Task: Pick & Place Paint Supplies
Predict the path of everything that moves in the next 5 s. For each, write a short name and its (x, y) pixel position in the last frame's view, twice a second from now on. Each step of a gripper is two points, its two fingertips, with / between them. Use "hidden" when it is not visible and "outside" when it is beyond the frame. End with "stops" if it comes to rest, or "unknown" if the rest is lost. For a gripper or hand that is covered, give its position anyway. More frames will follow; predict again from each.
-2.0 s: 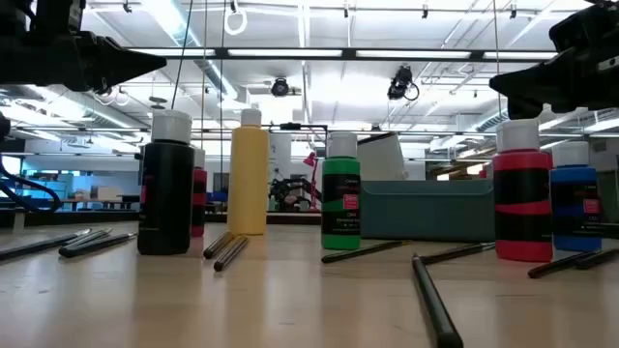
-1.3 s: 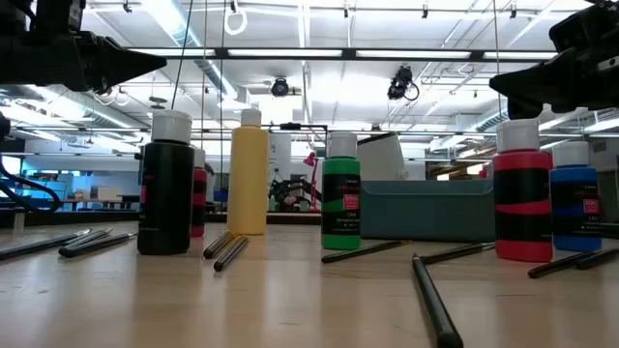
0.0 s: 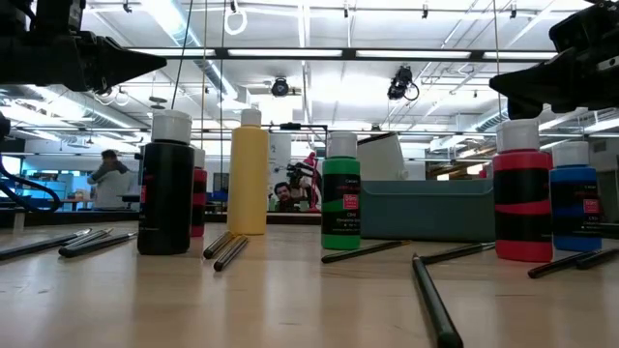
robot's left gripper: (167, 63)/(167, 64) (167, 63)/(167, 64) (167, 63)/(167, 64) (167, 64)/(167, 64) (167, 63)/(167, 64) (167, 63)/(167, 64) (167, 63)/(167, 64) (167, 64)/(167, 64) (166, 59)/(166, 61) (159, 44)/(157, 42) (144, 5)/(140, 1)

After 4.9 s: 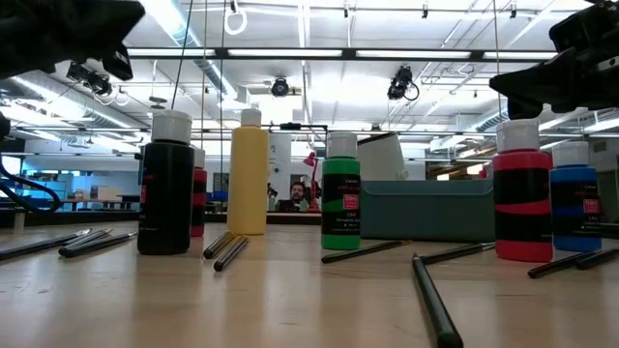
yellow paint bottle: (248, 175) (248, 175) (248, 175) (248, 175) (248, 175) (247, 175) (246, 175) (248, 175) (258, 168) (297, 133) (337, 99)
robot's left gripper: (145, 11)/(141, 8) outside (228, 25)/(226, 12) (265, 84)/(272, 74) (258, 115)/(267, 106) (256, 119)/(264, 110) (251, 126)/(258, 121) (252, 130)/(260, 124) (259, 137)/(268, 132) (270, 113)/(275, 109) (335, 36)/(340, 27)
robot's right gripper: (493, 82)/(490, 83) (502, 5)/(502, 6) outside outside (455, 12)/(456, 15) (446, 16)/(446, 18) (449, 11)/(449, 13) (428, 38)/(429, 40) (422, 78)/(422, 80) (422, 78)/(423, 82) (419, 70)/(420, 75)

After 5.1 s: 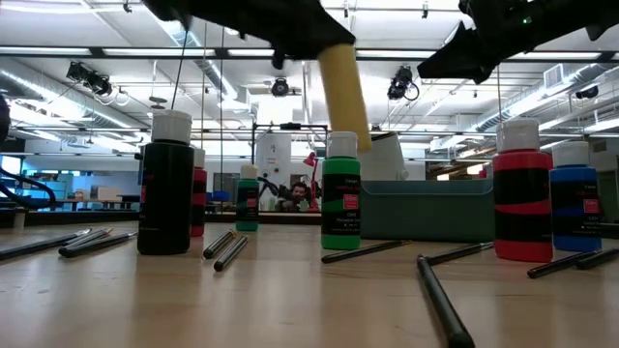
yellow paint bottle: (344, 92) (372, 164) (368, 176) (366, 177) (363, 177) (364, 176) stops
grey-green plastic bin: (428, 210) (428, 210) (420, 210) (418, 208) (416, 203) (416, 204) stops
robot's left gripper: (349, 50)/(355, 43) (375, 125)/(384, 120) (368, 136)/(379, 133) (360, 135)/(373, 136) (348, 133)/(361, 139) (359, 136)/(372, 137) (359, 100)/(371, 97) (295, 43)/(300, 33) outside outside outside
robot's right gripper: (419, 70)/(421, 75) (421, 76)/(423, 78) (420, 76)/(422, 76) (420, 76)/(422, 76) (420, 76)/(422, 76) (420, 76)/(422, 76) (416, 62)/(419, 63) (395, 48)/(399, 52) (375, 34)/(380, 37) (375, 34)/(380, 37) (375, 28)/(380, 32)

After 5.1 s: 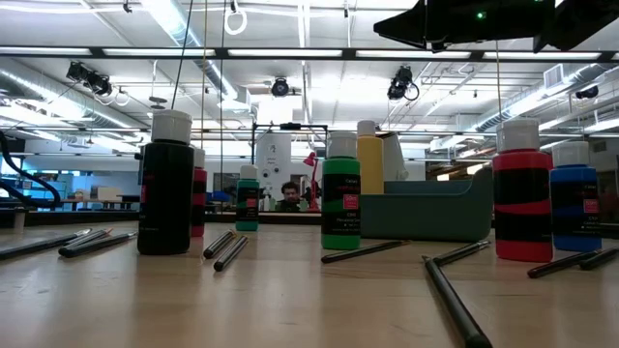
large turquoise paint bottle: hidden (12, 95) (79, 101) (220, 89) (360, 76) (358, 79) (357, 79) (357, 80) (360, 90) hidden hidden
grey-green plastic bin: (416, 209) (416, 209) (416, 209) (416, 209) (416, 209) (416, 209) (416, 209) (416, 209) (416, 209) (406, 208) (403, 208)
robot's left gripper: outside outside outside outside (352, 20)/(353, 13) (351, 20)/(353, 12) (350, 20)/(353, 11) (349, 22)/(353, 14) (349, 15)/(353, 7) (346, 10)/(349, 4) (344, 30)/(346, 25)
robot's right gripper: (375, 29)/(380, 32) (375, 28)/(380, 31) (376, 21)/(382, 24) (376, 20)/(381, 24) (378, 26)/(383, 30) (362, 34)/(361, 45) (349, 32)/(350, 45) (344, 34)/(345, 42) (346, 44)/(346, 51) (350, 29)/(350, 35) (358, 49)/(357, 57)

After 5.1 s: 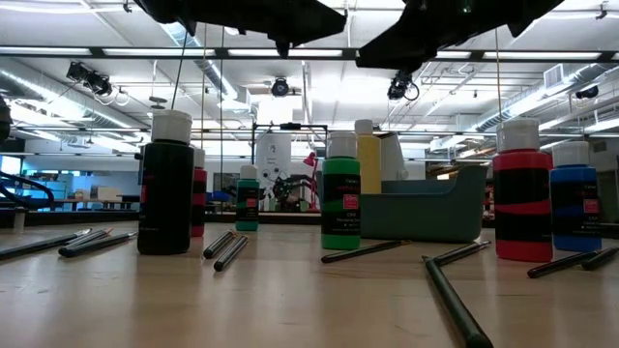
large turquoise paint bottle: hidden hidden hidden hidden hidden hidden hidden hidden (385, 182) (368, 50) (360, 24)
grey-green plastic bin: (403, 208) (403, 208) (403, 208) (398, 207) (394, 207) stops
robot's left gripper: (341, 27)/(343, 21) outside outside outside outside outside outside outside outside outside outside
robot's right gripper: (363, 53)/(359, 62) (378, 70)/(371, 85) (385, 125)/(378, 138) (389, 198)/(391, 204) (384, 204)/(386, 207) (384, 201)/(386, 201) (379, 206)/(382, 205) (389, 212)/(392, 212) (377, 170)/(379, 175) (373, 37)/(367, 51) outside

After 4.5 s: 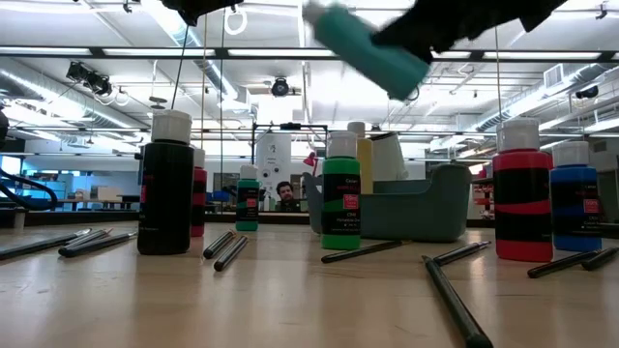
large turquoise paint bottle: (368, 50) (360, 24) (357, 8) (358, 9) (356, 15) (352, 27) (348, 39) (346, 43) (344, 51) (375, 79) (405, 107)
robot's left gripper: outside outside (321, 23)/(322, 15) (369, 26)/(375, 9) (369, 30)/(374, 17) (362, 66)/(367, 55) (360, 71)/(365, 62) (360, 72)/(365, 63) (354, 85)/(360, 77) (346, 89)/(353, 79) (301, 29)/(309, 14)
robot's right gripper: (373, 37)/(367, 51) outside outside outside outside/(355, 0) outside outside outside outside/(328, 2) (363, 23)/(367, 27) (393, 61)/(397, 66)

